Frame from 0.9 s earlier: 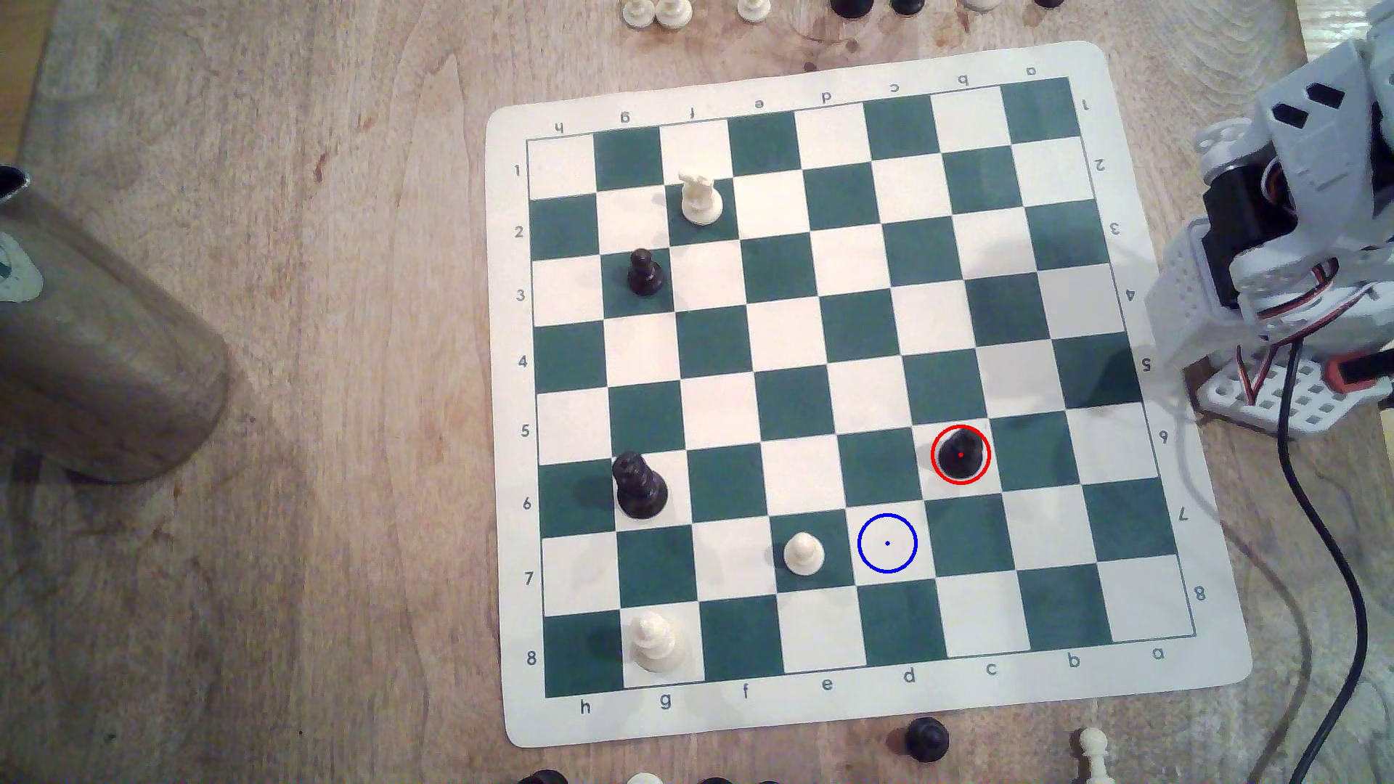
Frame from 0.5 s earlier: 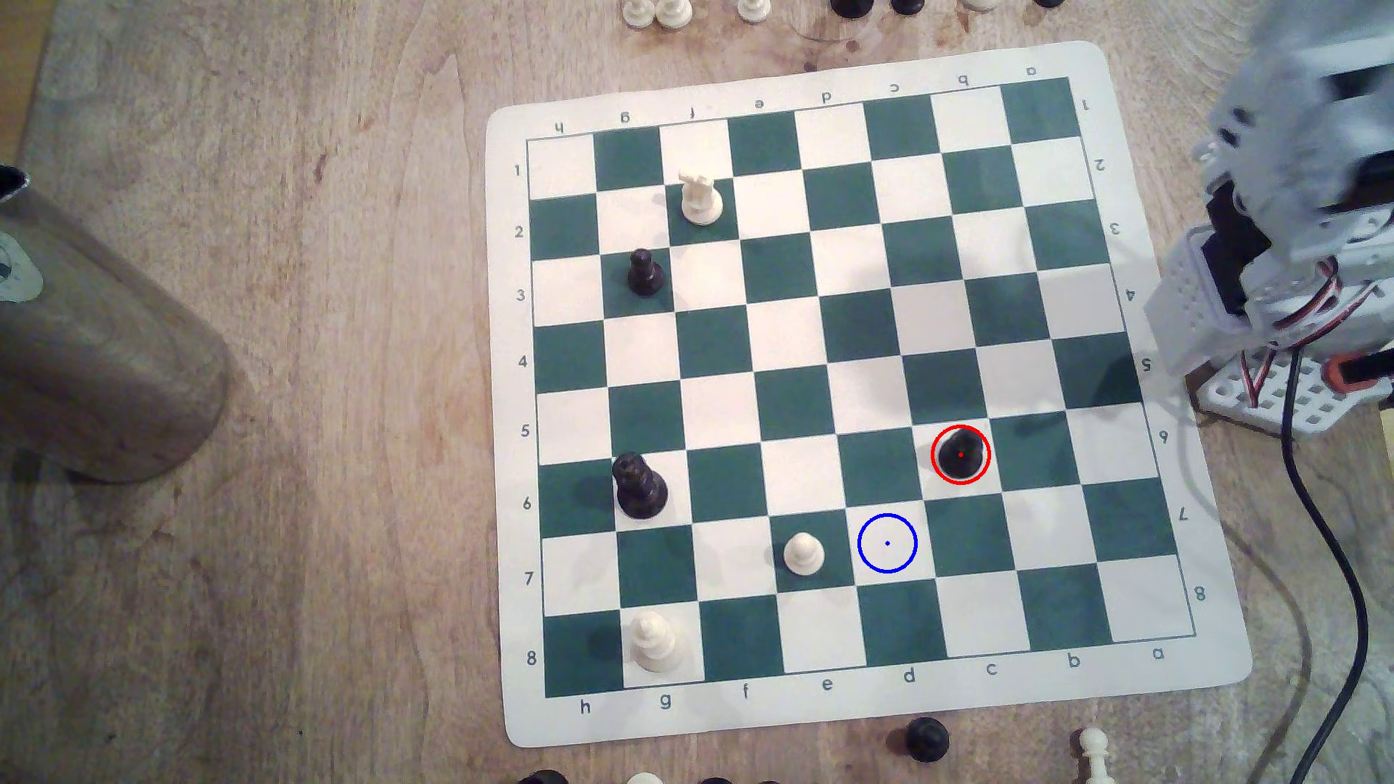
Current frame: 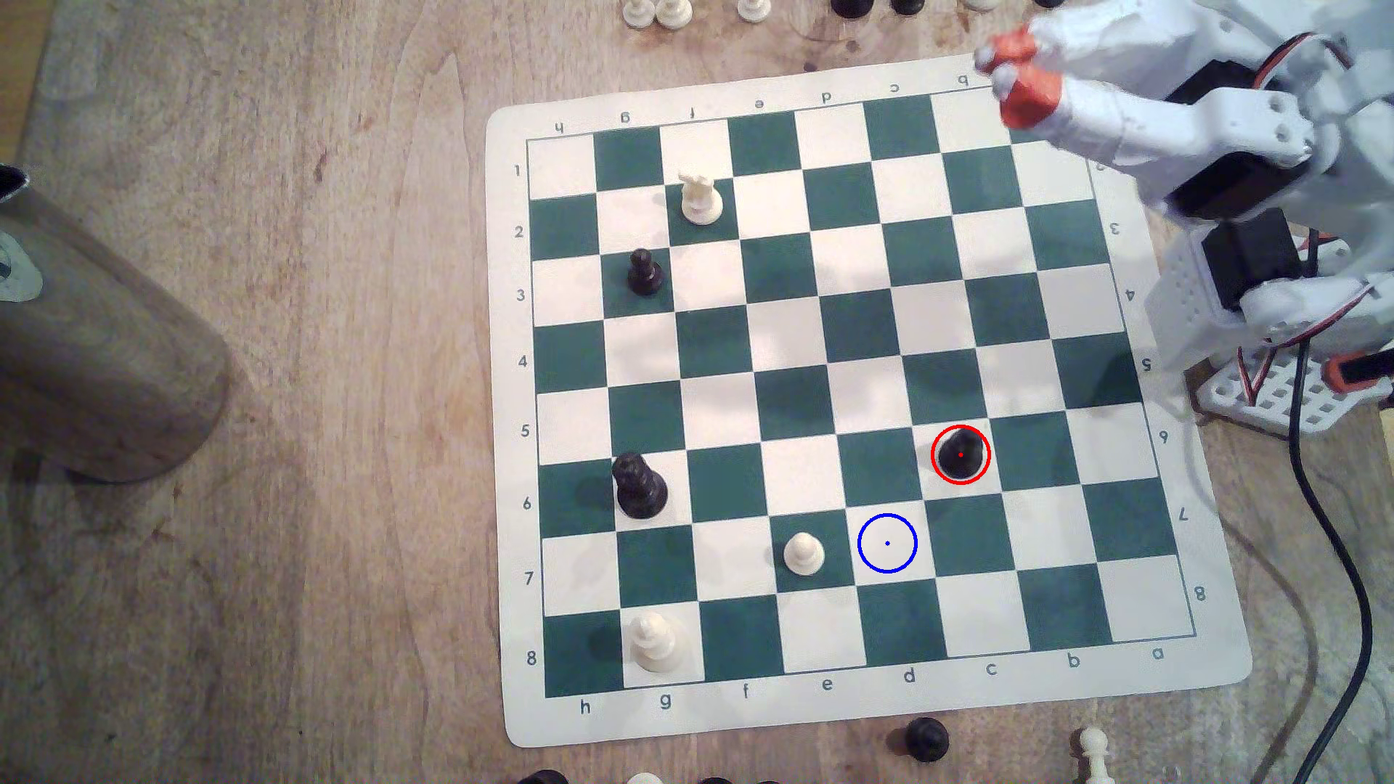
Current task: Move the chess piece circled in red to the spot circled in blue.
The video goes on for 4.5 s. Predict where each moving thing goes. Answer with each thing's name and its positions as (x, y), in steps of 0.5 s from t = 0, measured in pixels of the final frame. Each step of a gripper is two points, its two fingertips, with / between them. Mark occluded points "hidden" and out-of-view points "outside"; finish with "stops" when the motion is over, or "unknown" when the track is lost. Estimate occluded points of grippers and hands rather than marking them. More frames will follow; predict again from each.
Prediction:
black chess piece: (961, 453) (961, 453) (961, 453) (961, 453) (961, 453) (961, 453) (962, 456) (945, 474) (884, 540) hidden
gripper: (960, 94)/(960, 95) (988, 233)/(994, 253) (1025, 397)/(1043, 422) (983, 408)/(1006, 439) (958, 427)/(971, 446) (956, 445)/(969, 462) (978, 437)/(987, 449) (942, 462)/(952, 475) (886, 535)/(895, 548) (883, 542)/(893, 555)

